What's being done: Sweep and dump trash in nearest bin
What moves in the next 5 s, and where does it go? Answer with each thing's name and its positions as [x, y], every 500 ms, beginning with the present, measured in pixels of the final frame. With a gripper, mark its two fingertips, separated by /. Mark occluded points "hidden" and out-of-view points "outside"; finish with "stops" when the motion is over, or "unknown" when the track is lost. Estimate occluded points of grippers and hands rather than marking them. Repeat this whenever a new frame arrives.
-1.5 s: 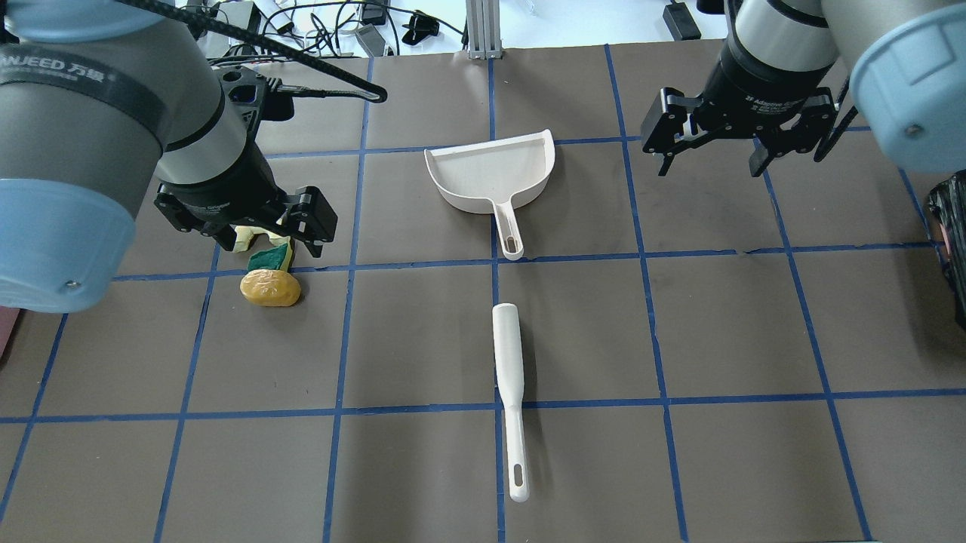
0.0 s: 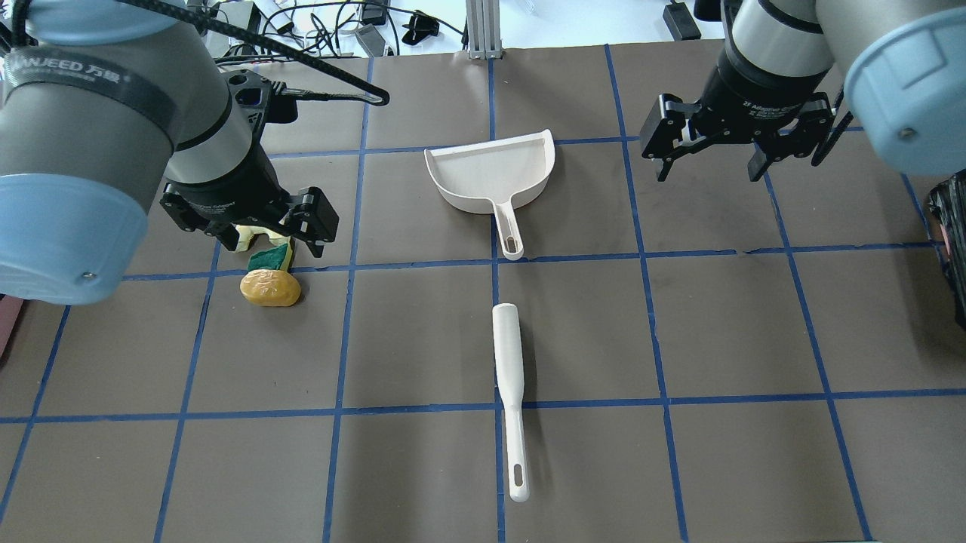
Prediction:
robot's left gripper: [240, 244]/[318, 251] [242, 250]/[319, 256] [253, 239]/[329, 244] [279, 207]/[351, 207] [308, 169]/[374, 167] [378, 154]/[438, 148] [441, 167]/[496, 158] [469, 199]/[519, 191] [479, 231]/[525, 226] [489, 236]/[526, 231] [501, 235]/[521, 233]
robot's right gripper: [662, 175]/[746, 176] [662, 175]/[746, 176] [661, 194]/[745, 195] [637, 316]/[717, 318] [556, 395]/[630, 396] [496, 423]/[565, 422] [487, 447]/[549, 443] [492, 459]/[548, 455] [491, 466]/[538, 464] [495, 466]/[534, 465] [506, 465]/[525, 465]

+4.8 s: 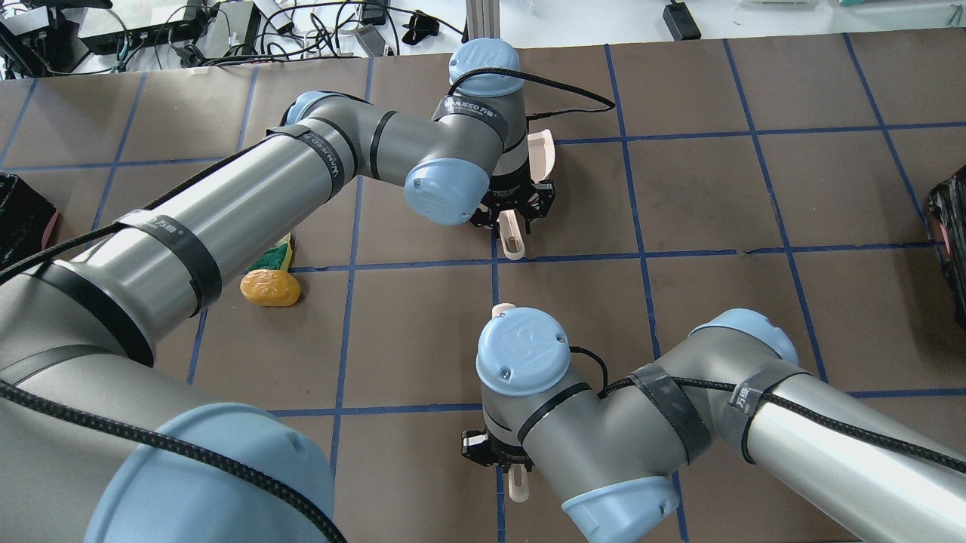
white dustpan: [492, 178] [474, 165] [456, 153] [438, 140] [384, 131] [328, 144] [250, 173] [195, 201] [144, 229] [138, 248] [145, 253]
white hand brush: [512, 392] [522, 392] [533, 392] [543, 392] [549, 387] [533, 374] [472, 367] [435, 362] [399, 357] [370, 356] [326, 355]
robot's left gripper: [496, 235]/[527, 231] [500, 236]/[519, 234] [472, 215]/[492, 215] [389, 190]/[409, 195] [318, 181]/[336, 190] [241, 183]/[254, 196] [148, 197]/[155, 212] [75, 213]/[76, 230] [33, 223]/[29, 241] [36, 224]/[28, 241] [50, 228]/[42, 244]
robot's right gripper: [500, 466]/[529, 465] [507, 465]/[525, 464] [507, 457]/[526, 459] [511, 458]/[529, 465] [503, 446]/[519, 458] [476, 422]/[490, 437] [414, 410]/[425, 425] [368, 399]/[378, 414] [342, 397]/[352, 412] [304, 393]/[314, 407] [254, 388]/[262, 403]

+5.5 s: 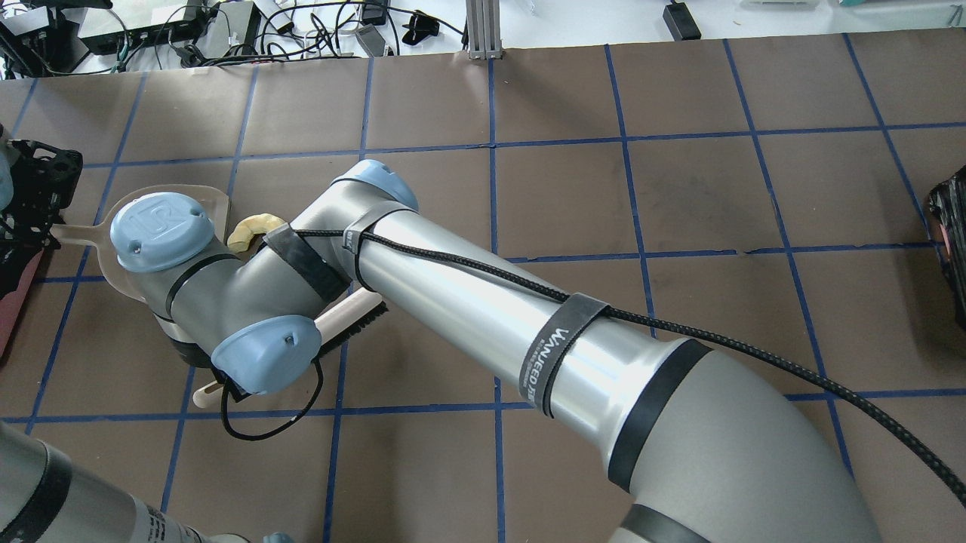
white hand brush: [293, 345] [275, 336] [263, 335] [242, 309] [221, 280] [224, 273] [238, 283] [242, 283] [240, 265] [237, 246] [230, 249]
orange bread roll: hidden hidden hidden hidden hidden hidden hidden hidden hidden [180, 264] [155, 279]
pale yellow curved pastry piece: [258, 231] [262, 231] [264, 231] [253, 222] [241, 213] hidden hidden hidden hidden hidden [198, 228]
robot's left gripper: [56, 227]/[50, 243] [72, 231]/[66, 248] [75, 233]/[69, 249] stops
robot's right gripper: [231, 380]/[239, 394] [212, 370]/[221, 383] [207, 373]/[218, 385] [184, 364]/[199, 372] [182, 338]/[200, 341] [206, 338]/[224, 337] [190, 331]/[207, 338] [203, 315]/[215, 325] [219, 292]/[231, 301] [220, 306]/[236, 309] [227, 315]/[245, 312]

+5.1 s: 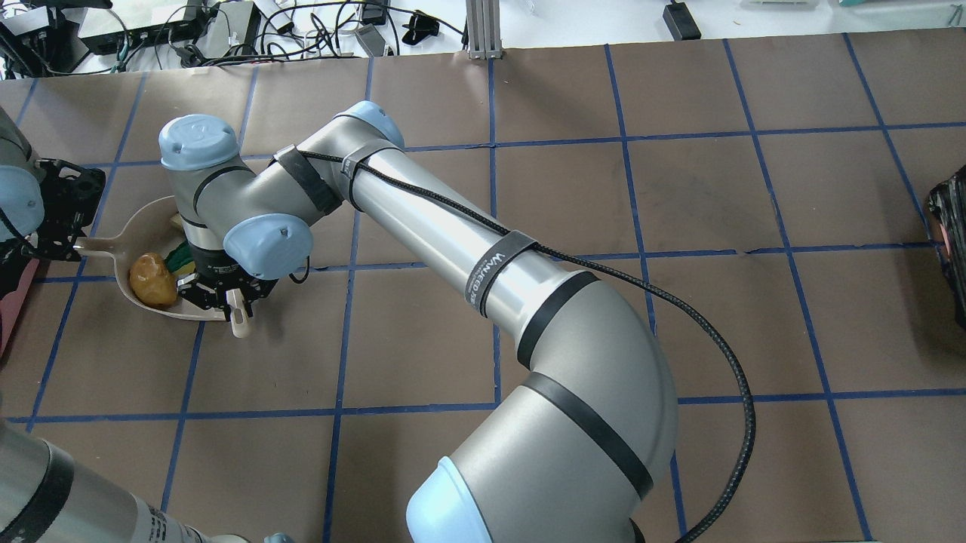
white dustpan: [172, 255] [170, 254] [157, 249] [138, 240] [98, 221] [51, 207] [11, 195] hidden hidden hidden hidden
white hand brush: [229, 249] [246, 254] [285, 255] [339, 262] [430, 284] [482, 312] [493, 334] [495, 345] [493, 347] stops
orange bread roll: [152, 281] [152, 280] [140, 276] [121, 269] [82, 254] [35, 248] [2, 243] hidden hidden hidden hidden
green and yellow sponge: [186, 259] [185, 258] [173, 253] [155, 244] [116, 226] [65, 213] [21, 202] hidden hidden hidden hidden
pale yellow curved pastry piece: [198, 228] [196, 227] [184, 221] [165, 211] [125, 191] [77, 177] [24, 165] hidden hidden hidden hidden
robot's left gripper: [78, 239]/[72, 255] [78, 239]/[72, 255] [76, 237]/[70, 254] [36, 234]/[31, 252] outside outside outside outside outside outside outside
robot's right gripper: [229, 316]/[246, 312] [236, 323]/[253, 322] [244, 320]/[261, 323] [314, 321]/[331, 325] [421, 351]/[439, 352] [486, 385]/[504, 384] [494, 406]/[512, 405] [491, 417]/[509, 417] [479, 414]/[497, 416] stops

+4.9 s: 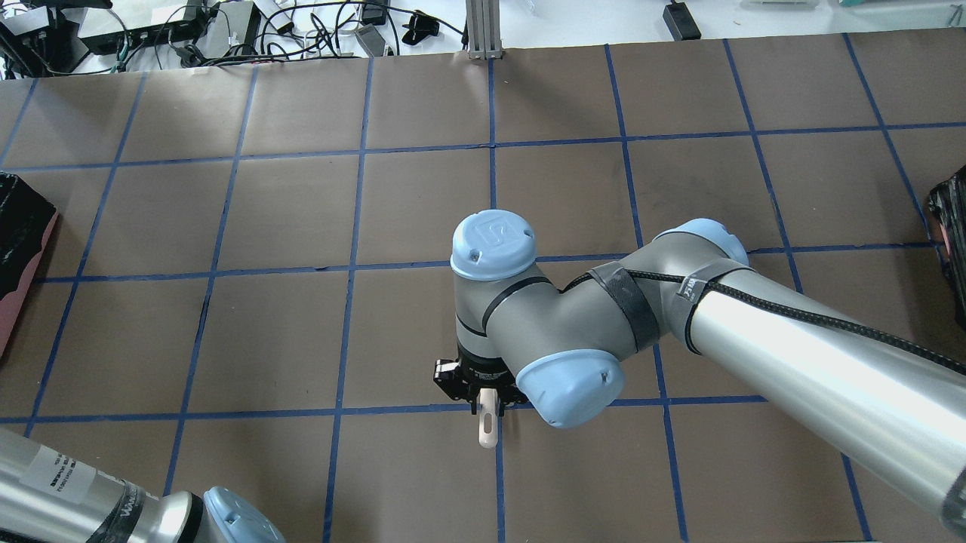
white dustpan: hidden hidden hidden hidden hidden hidden [54, 87] [129, 78] [199, 82] [264, 98] [328, 101]
robot's left gripper: outside outside outside outside outside outside outside [27, 110]/[41, 128] [111, 134]/[130, 146] [204, 155]/[225, 162] [284, 165]/[304, 169]
robot's right gripper: [476, 409]/[497, 411] [471, 406]/[500, 408] [462, 359]/[495, 362] [466, 281]/[510, 283] [553, 232]/[600, 232] [649, 220]/[693, 219] [646, 170]/[710, 169] [638, 151]/[724, 150] [638, 143]/[724, 141] stops

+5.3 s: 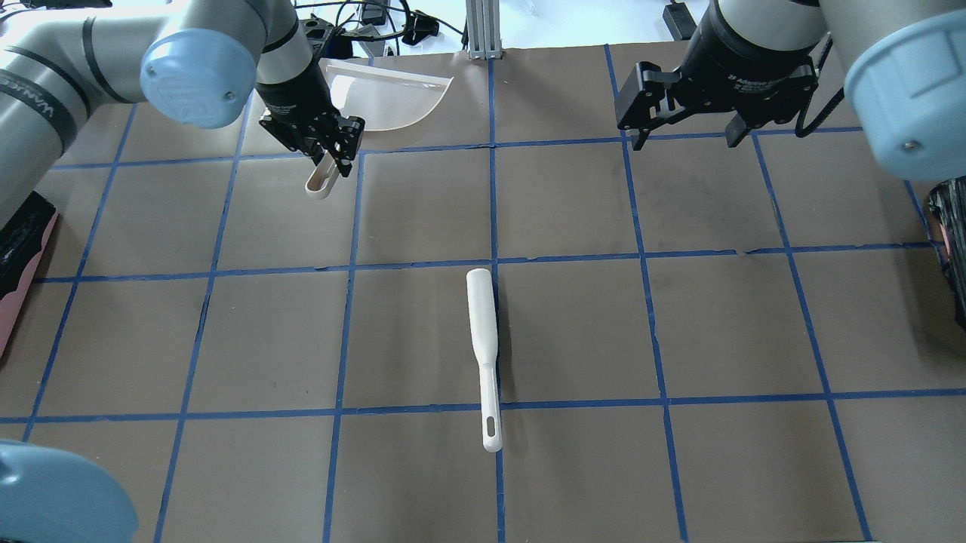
white dustpan: [371, 104] [417, 123] [461, 142] [483, 159] [489, 171] stops
robot's left gripper: [327, 168]/[347, 172] [380, 174]/[401, 175] [438, 191]/[458, 192] [470, 210]/[490, 210] [476, 221]/[495, 220] [475, 223]/[495, 223] [461, 217]/[508, 216] [447, 200]/[504, 199] [387, 187]/[447, 185] [323, 182]/[388, 179] [232, 180]/[308, 175]

